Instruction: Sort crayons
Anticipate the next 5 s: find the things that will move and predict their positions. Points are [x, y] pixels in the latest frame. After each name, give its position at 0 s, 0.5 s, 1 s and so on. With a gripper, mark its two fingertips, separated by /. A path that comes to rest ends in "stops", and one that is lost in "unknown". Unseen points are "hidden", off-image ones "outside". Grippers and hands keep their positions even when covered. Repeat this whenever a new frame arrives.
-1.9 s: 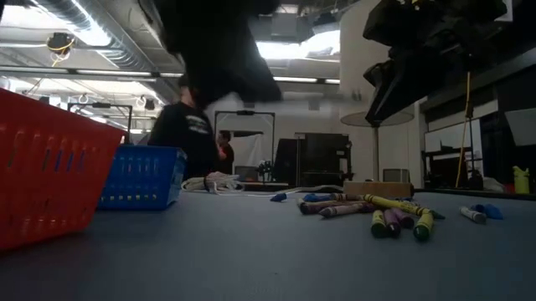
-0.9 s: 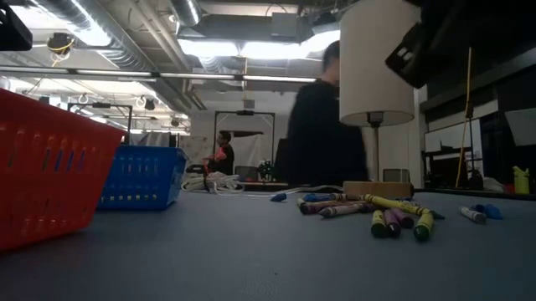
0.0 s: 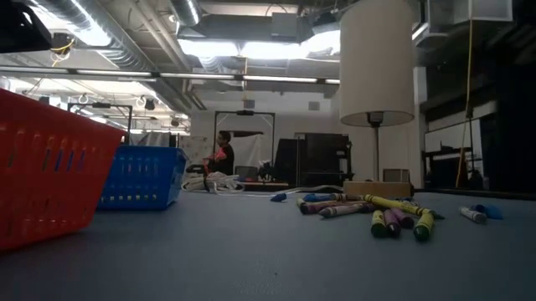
brown crayon: hidden hidden hidden hidden hidden hidden hidden hidden hidden [126, 25] [76, 41]
robot's right gripper: outside outside outside outside outside outside outside outside outside outside [59, 31]/[64, 36]

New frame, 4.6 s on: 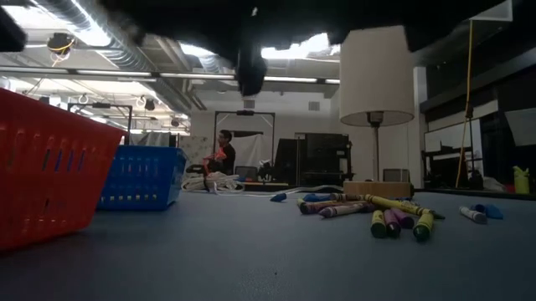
brown crayon: [126, 25] [64, 45] hidden hidden hidden hidden hidden hidden hidden hidden hidden
green crayon: [301, 203] [301, 203] [301, 203] [301, 203] [301, 203] [301, 203] [301, 203] [301, 203] [300, 203] [297, 185] [294, 161]
robot's left gripper: outside outside outside outside outside [302, 81]/[313, 72] [303, 161]/[315, 157] [301, 200]/[313, 198] [291, 207]/[303, 206] [293, 208]/[295, 207] [295, 189]/[295, 189]
robot's right gripper: outside [60, 31]/[65, 36] [63, 41]/[69, 47] [75, 27]/[101, 53] outside/[308, 6] outside/[418, 0] [453, 66]/[440, 70] [449, 60]/[437, 66] stops

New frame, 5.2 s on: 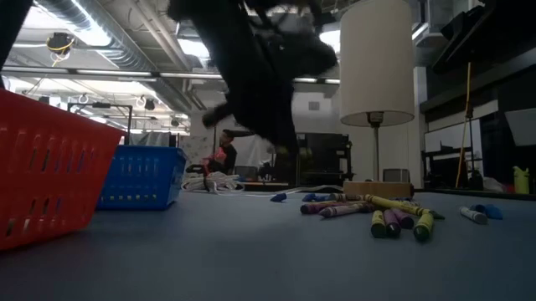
green crayon: [293, 151] [191, 43] [57, 37] [35, 83] hidden hidden hidden hidden hidden hidden hidden
dark crayon: [328, 197] [328, 197] [328, 197] [328, 197] [328, 197] [328, 197] [328, 197] [328, 197] [327, 197] [318, 190] [286, 154]
robot's left gripper: [293, 150]/[293, 150] [191, 46]/[192, 45] [45, 39]/[46, 39] [22, 83]/[23, 83] [3, 97]/[4, 97] [0, 97]/[10, 97] [1, 97]/[10, 97] [1, 97]/[11, 97] [1, 98]/[11, 98] [38, 94]/[47, 92] [68, 86]/[78, 82]
robot's right gripper: [450, 59]/[437, 66] [458, 60]/[443, 68] [457, 60]/[443, 68] [435, 58]/[426, 62] [399, 83]/[396, 82] [353, 105]/[349, 103] [332, 167]/[327, 164] [329, 197]/[323, 193] [334, 202]/[328, 199] [335, 203]/[334, 202] [328, 181]/[328, 181]

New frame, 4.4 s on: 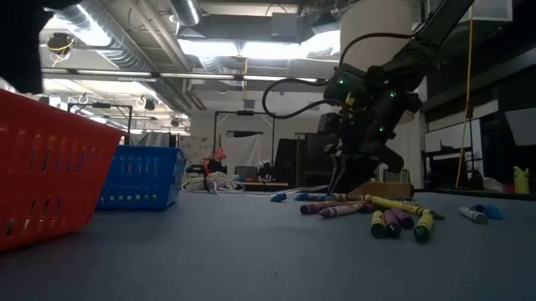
dark crayon: [325, 197] [292, 161] [260, 125] [220, 95] [177, 95] [162, 104] hidden hidden hidden hidden hidden
robot's left gripper: [25, 95]/[35, 95] [62, 88]/[72, 85] [89, 78]/[98, 73] [105, 73]/[114, 68] [112, 77]/[121, 72] [112, 77]/[122, 72] [113, 77]/[122, 72] [115, 76]/[124, 71] [209, 50]/[215, 42] [292, 34]/[299, 24] [322, 110]/[329, 104]
robot's right gripper: [335, 203]/[334, 202] [333, 191]/[332, 191] [285, 133]/[285, 133] [222, 89]/[222, 90] [179, 86]/[179, 87] [162, 96]/[163, 97] [161, 103]/[165, 106] [170, 94]/[176, 98] [262, 12]/[262, 21] outside [439, 20]/[427, 30]

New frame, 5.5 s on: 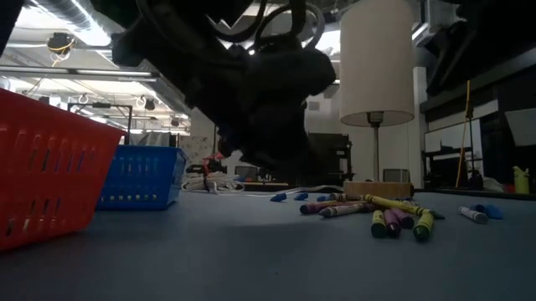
red crayon: [330, 207] [330, 207] [336, 207] [343, 208] [347, 182] [305, 120] [204, 93] [139, 116] hidden hidden hidden
white crayon: hidden hidden hidden hidden [442, 208] [453, 210] [461, 212] stops
pink crayon: [345, 210] [345, 210] [358, 212] [370, 214] [378, 215] stops
yellow-green crayon: [400, 206] [400, 206] [425, 209] [449, 212] [463, 214] [461, 215] stops
green crayon: [424, 226] [424, 226] [435, 227] [446, 228] [456, 230] stops
purple crayon: [391, 222] [391, 222] [400, 223] [409, 224] stops
purple crayon: [402, 217] [402, 217] [416, 219] [429, 220] [440, 221] stops
orange crayon: [352, 199] [352, 199] [342, 201] [332, 203] [325, 205] stops
robot's left gripper: [317, 179]/[325, 178] [315, 184]/[322, 184] [309, 215]/[316, 217] [311, 217]/[312, 217] [314, 204]/[315, 204] [299, 102]/[299, 101] [170, 81]/[170, 81] [126, 104]/[125, 104] [112, 138]/[110, 141] [113, 142]/[112, 145] [114, 142]/[113, 145]
robot's right gripper: [443, 83]/[430, 88] [441, 89]/[429, 94] [438, 84]/[426, 90] [438, 84]/[426, 90] [450, 83]/[441, 94] [472, 82]/[459, 96] [457, 83]/[446, 95] [451, 85]/[439, 94] [435, 87]/[423, 91] [434, 124]/[423, 121] [452, 183]/[435, 178]

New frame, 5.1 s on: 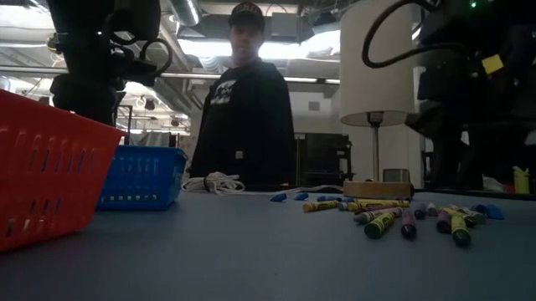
white crayon: [461, 212] [461, 212] [461, 212] [461, 212] [461, 212] [453, 210] [431, 203] [407, 185] [428, 204] stops
pink crayon: [378, 215] [378, 215] [378, 215] [378, 215] [378, 215] [374, 215] [361, 213] stops
yellow-green crayon: [457, 216] [457, 216] [457, 216] [457, 216] [457, 216] [445, 215] [418, 212] stops
purple crayon: [444, 221] [444, 221] [444, 221] [444, 221] [444, 221] [430, 220] [411, 219] stops
robot's left gripper: [115, 142]/[113, 145] [116, 142]/[115, 146] [116, 142]/[115, 146] [116, 142]/[115, 146] [116, 142]/[115, 146] [117, 142]/[116, 146] [119, 143]/[118, 146] [130, 130]/[130, 132] [132, 123]/[131, 124] stops
robot's right gripper: [455, 187]/[436, 183] [463, 203]/[443, 198] [455, 199]/[435, 193] [464, 204]/[442, 198] [467, 209]/[445, 203] [463, 208]/[456, 206] [450, 199]/[447, 198] [374, 97]/[373, 97] [387, 104]/[386, 105] [424, 188]/[407, 186] [430, 212]/[414, 208]

